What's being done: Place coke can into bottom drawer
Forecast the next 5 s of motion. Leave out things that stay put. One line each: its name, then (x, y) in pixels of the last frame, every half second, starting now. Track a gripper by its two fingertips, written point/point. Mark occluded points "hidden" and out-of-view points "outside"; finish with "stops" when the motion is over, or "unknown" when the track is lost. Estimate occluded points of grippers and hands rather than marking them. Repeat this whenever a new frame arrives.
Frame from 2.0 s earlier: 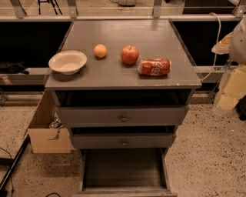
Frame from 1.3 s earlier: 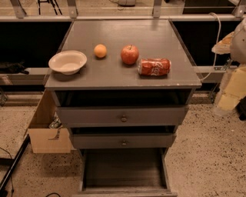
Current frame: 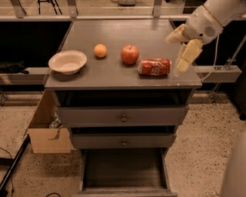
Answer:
robot gripper with yellow fingers: (176, 74)/(166, 40) (167, 64)/(166, 34) (162, 63)/(167, 35) (164, 76)/(169, 51) (163, 81)/(168, 57) (159, 81)/(164, 57) (156, 81)/(161, 58) (155, 78)/(159, 62) (155, 76)/(158, 63) (156, 75)/(159, 63) (158, 74)/(160, 62)

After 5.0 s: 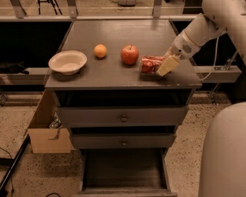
red coke can: (157, 65) (171, 69) (186, 72) (195, 96) (199, 114) (179, 126) (158, 148) (150, 158) (143, 158) (137, 159) (136, 166)
robot gripper with yellow fingers: (158, 74)/(160, 62) (173, 79)/(176, 64) (189, 84)/(192, 66) (197, 108)/(201, 88) (202, 128)/(206, 105) (180, 138)/(186, 122) (158, 160)/(165, 148) (150, 168)/(156, 157) (143, 167)/(149, 157) (136, 168)/(141, 159) (135, 174)/(139, 165)

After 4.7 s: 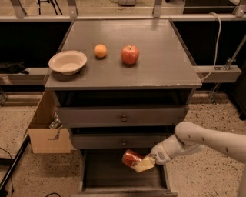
red coke can: (135, 160) (136, 169) (138, 170) (138, 169) (135, 172) (136, 171) (136, 170) (137, 168) (136, 169) (133, 170) (132, 171)
robot gripper with yellow fingers: (134, 169)/(139, 160) (135, 177)/(139, 168) (136, 178)/(140, 170) (137, 177)/(140, 170) (134, 180)/(138, 172) (133, 178)/(137, 171) (133, 176)/(137, 169) (134, 173)/(137, 167) (132, 173)/(136, 167) (130, 174)/(133, 168) (129, 175)/(132, 169)

